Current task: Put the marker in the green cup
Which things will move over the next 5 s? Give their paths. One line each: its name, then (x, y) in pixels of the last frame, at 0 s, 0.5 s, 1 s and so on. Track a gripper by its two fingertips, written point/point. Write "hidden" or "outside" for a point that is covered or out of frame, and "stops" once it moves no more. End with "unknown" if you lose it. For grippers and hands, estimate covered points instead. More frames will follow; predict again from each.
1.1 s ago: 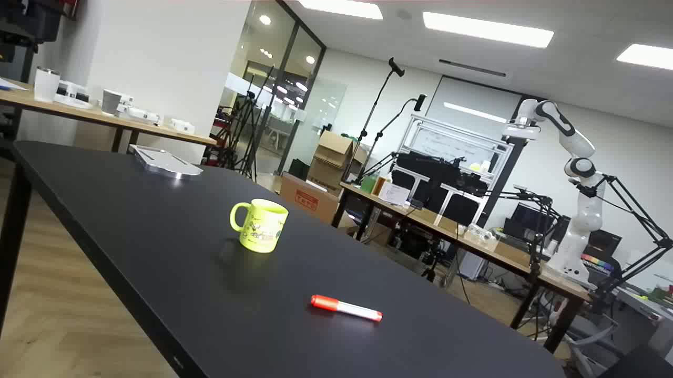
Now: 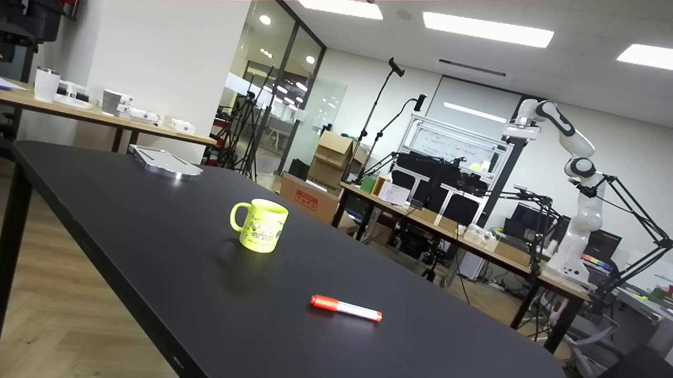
red and white marker: (346, 308) (346, 308) (346, 308) (346, 308) (346, 308) (347, 310) (346, 301) (338, 250) (329, 199) (300, 138) (282, 138)
black robot gripper: outside (413, 115)/(458, 122) (398, 196)/(430, 211) (373, 247)/(396, 269) (355, 280)/(371, 308) (347, 303)/(359, 327) (342, 302)/(347, 313) (333, 248)/(337, 257) (325, 195)/(327, 200) (298, 134)/(298, 137) (281, 133)/(279, 137)

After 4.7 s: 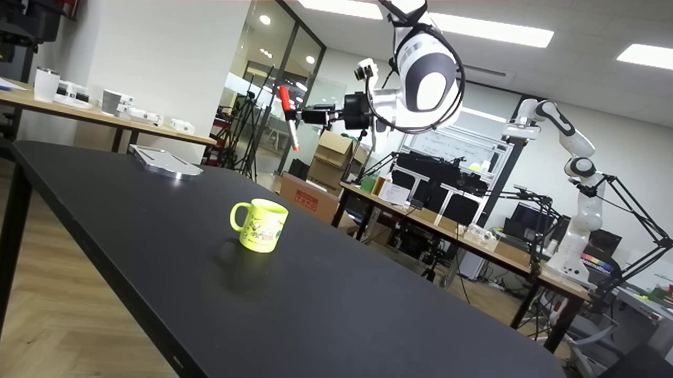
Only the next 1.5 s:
red and white marker: (289, 118) (278, 148) (267, 177) (260, 197)
black robot gripper: (288, 113)/(287, 117) (277, 143)/(276, 146) (266, 173)/(264, 176) (259, 193)/(257, 196)

